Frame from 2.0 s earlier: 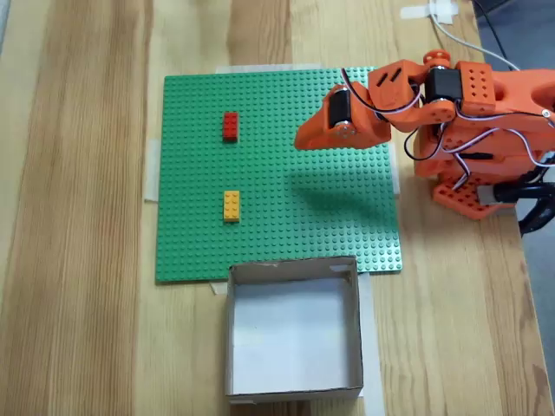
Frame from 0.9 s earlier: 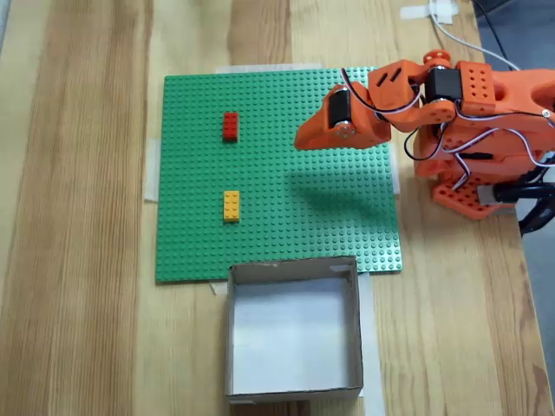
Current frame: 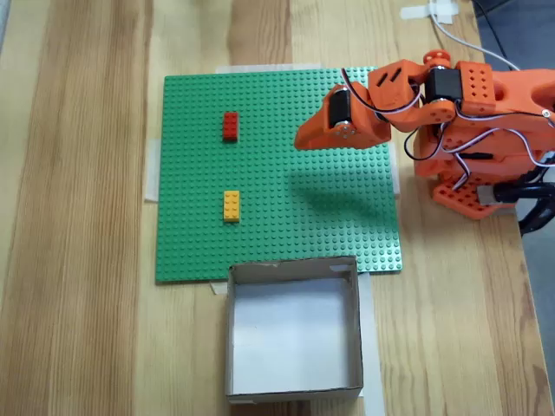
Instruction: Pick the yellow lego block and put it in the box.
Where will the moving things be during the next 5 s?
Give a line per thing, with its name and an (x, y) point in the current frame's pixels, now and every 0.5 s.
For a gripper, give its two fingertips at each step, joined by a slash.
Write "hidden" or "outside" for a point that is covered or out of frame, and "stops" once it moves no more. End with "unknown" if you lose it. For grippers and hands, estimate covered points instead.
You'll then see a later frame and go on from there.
gripper: (301, 153)/(301, 153) (301, 153)/(301, 153) (301, 153)/(301, 153) (301, 155)/(301, 155) (303, 154)/(303, 154) (304, 143)/(304, 142) (288, 140)/(287, 140) (271, 150)/(269, 149) (256, 169)/(255, 169) (245, 191)/(243, 190) (243, 201)/(238, 200)

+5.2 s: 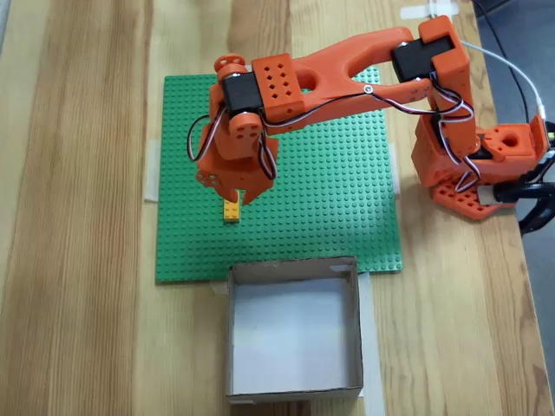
yellow lego block: (232, 206) (232, 206) (232, 206) (232, 206) (232, 206) (232, 206) (232, 206) (232, 206) (235, 206) (236, 200) (235, 193)
gripper: (245, 203)/(241, 202) (243, 197)/(235, 196) (247, 196)/(232, 194) (245, 198)/(228, 196) (245, 202)/(222, 200) (249, 204)/(226, 203) (249, 210)/(227, 208) (250, 210)/(228, 208) (249, 208)/(236, 208) stops

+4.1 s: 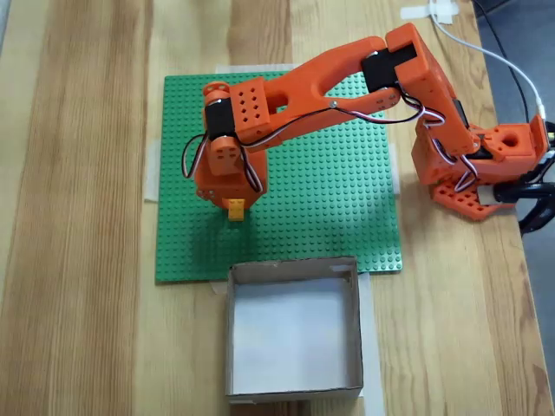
yellow lego block: (236, 205) (236, 199) (235, 192) (234, 184) (231, 174) (242, 189) (276, 237) (306, 281) (307, 300) (301, 315) (298, 325)
gripper: (249, 208)/(237, 208) (247, 208)/(237, 208) (245, 204)/(234, 204) (244, 187)/(233, 187) (241, 180)/(229, 180) (246, 191)/(234, 191) (281, 236)/(269, 239) (311, 283)/(299, 289) (311, 293)/(299, 299) (306, 308)/(295, 315) (302, 317)/(291, 323)

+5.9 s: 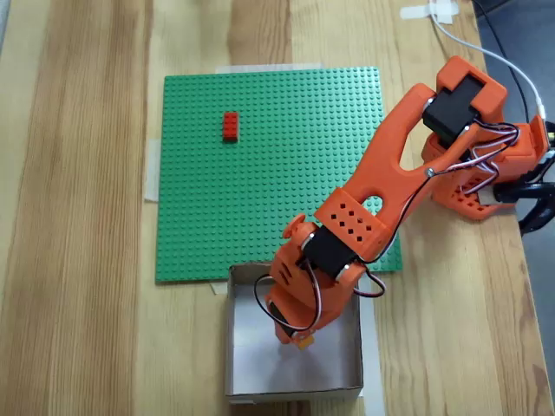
yellow lego block: (299, 334) (294, 345) (288, 351) stops
gripper: (305, 327)/(294, 334) (306, 333)/(288, 344) (292, 320)/(275, 331) (267, 258)/(250, 264) (253, 171)/(236, 170) (260, 113)/(248, 107) (275, 106)/(275, 106) (285, 129)/(285, 129) (297, 151)/(297, 151) (300, 159)/(300, 159) (299, 164)/(299, 164)

